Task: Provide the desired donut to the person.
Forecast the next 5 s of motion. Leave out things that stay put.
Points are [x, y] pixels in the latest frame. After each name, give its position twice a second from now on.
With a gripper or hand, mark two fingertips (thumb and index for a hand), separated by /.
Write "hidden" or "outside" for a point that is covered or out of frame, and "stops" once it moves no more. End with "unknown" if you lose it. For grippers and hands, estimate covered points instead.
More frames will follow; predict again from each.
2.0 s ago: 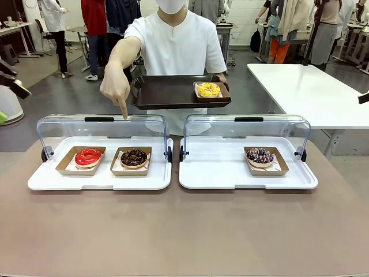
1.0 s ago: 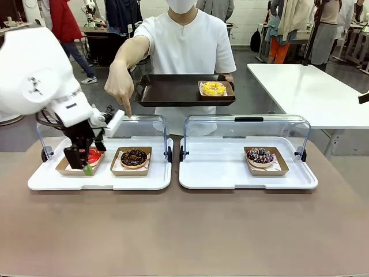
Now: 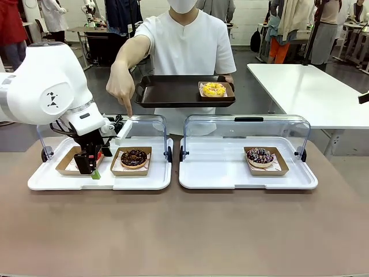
chocolate donut in cardboard box: [131, 161] [131, 161] [131, 161] [131, 161] [131, 161] [131, 161] [132, 161] [132, 161] [133, 162] [123, 147] [115, 134]
hand on the left: [130, 99]/[130, 117] [130, 98]/[131, 116] [131, 97]/[132, 115] [131, 98]/[133, 116] [132, 99]/[133, 116] [133, 94]/[134, 112] [134, 79]/[133, 94] [140, 81]/[136, 93] [145, 82]/[140, 92] [145, 80]/[139, 91] [143, 79]/[137, 89]
robot's left gripper: [98, 178]/[109, 157] [98, 179]/[110, 158] [106, 179]/[116, 159] [111, 177]/[119, 158] [110, 180]/[118, 162] [116, 176]/[119, 171] [116, 174]/[117, 173] [116, 174]/[116, 174] [115, 172]/[116, 172] [102, 157]/[103, 157] [84, 145]/[84, 144]

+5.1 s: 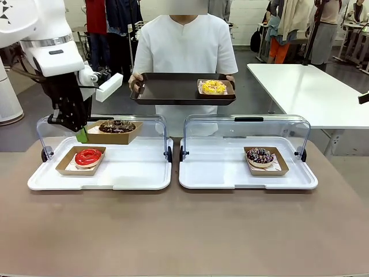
chocolate donut in cardboard box: [113, 131] [115, 128] [115, 129] [115, 129] [115, 123] [116, 95] [142, 81] [154, 86] [153, 89] stops
black serving tray: [183, 89] [180, 94] [178, 98] [177, 99] stops
yellow donut in cardboard box: [216, 89] [216, 95] [216, 100] [214, 100] [214, 101] stops
hand on the left: [142, 79]/[136, 89] [137, 83]/[130, 94] [134, 86]/[127, 99] [133, 87]/[125, 100] [131, 88]/[124, 100] [130, 88]/[123, 100] stops
hand on the right: [227, 77]/[231, 85] [228, 81]/[234, 91] [228, 84]/[234, 95] [227, 85]/[233, 96] [227, 85]/[232, 96] stops
robot's left gripper: [84, 141]/[85, 141] [86, 136]/[86, 136] [86, 136]/[86, 136] [86, 136]/[86, 136] [86, 136]/[86, 136] [86, 103]/[87, 103] [116, 87]/[116, 87] [133, 90]/[133, 90] [134, 93]/[134, 93] stops

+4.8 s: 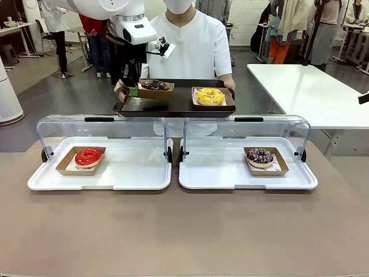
chocolate donut in cardboard box: [153, 89] [154, 92] [154, 96] [153, 100] [153, 100] [152, 100] [151, 98] [152, 96] [163, 89] [190, 85] [228, 83]
black serving tray: [175, 98] [174, 98] [174, 99] [174, 100] [174, 99] [172, 99] [171, 98] [172, 97] [181, 90] [202, 85] [230, 82]
yellow donut in cardboard box: [212, 99] [212, 99] [212, 99] [212, 100] [212, 100] [210, 99] [209, 98] [209, 97] [216, 89] [231, 82] [250, 75]
hand on the left: [128, 86]/[122, 98] [128, 86]/[121, 98] [127, 87]/[121, 99] [127, 88]/[121, 101] [127, 89]/[121, 101] [125, 89]/[119, 102] [126, 89]/[118, 101] [129, 86]/[121, 98] [140, 82]/[134, 93] [166, 81]/[165, 91] [199, 83]/[207, 92]
hand on the right: [224, 84]/[231, 95] [224, 84]/[230, 95] [224, 85]/[230, 96] [224, 85]/[230, 96] [223, 85]/[228, 96] [220, 84]/[226, 95] [219, 83]/[225, 94] [220, 83]/[225, 93] [225, 79]/[231, 87] [232, 74]/[235, 80] [238, 67]/[236, 72]
robot's left gripper: [135, 93]/[135, 93] [135, 95]/[135, 94] [135, 101]/[138, 97] [133, 99]/[140, 88] [133, 99]/[140, 87] [132, 99]/[141, 85] [119, 97]/[130, 83] [68, 112]/[84, 94] [56, 118]/[73, 99] stops

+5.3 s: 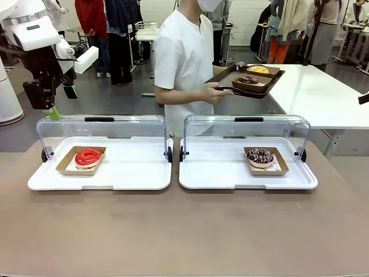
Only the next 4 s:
chocolate donut in cardboard box: [251, 83] [269, 85] [290, 89] [313, 95] [324, 99] [327, 101] stops
black serving tray: [246, 80] [262, 83] [282, 86] [303, 93] [313, 97] stops
yellow donut in cardboard box: [261, 72] [269, 74] [282, 78] [300, 84] [309, 88] stops
hand on the left: [220, 84]/[233, 93] [245, 88]/[257, 95] [274, 93]/[283, 99] [300, 101]/[305, 107] [314, 105]/[319, 111] [318, 106]/[323, 112] stops
hand on the right: [242, 63]/[236, 68] [248, 67]/[242, 72] [261, 73]/[253, 78] [281, 80]/[273, 84] [290, 83]/[282, 87] stops
robot's left gripper: [57, 119]/[73, 99] [50, 103]/[66, 90] [28, 117]/[47, 103] [5, 132]/[16, 116] outside/[11, 115] outside/[11, 115] [0, 128]/[14, 113] stops

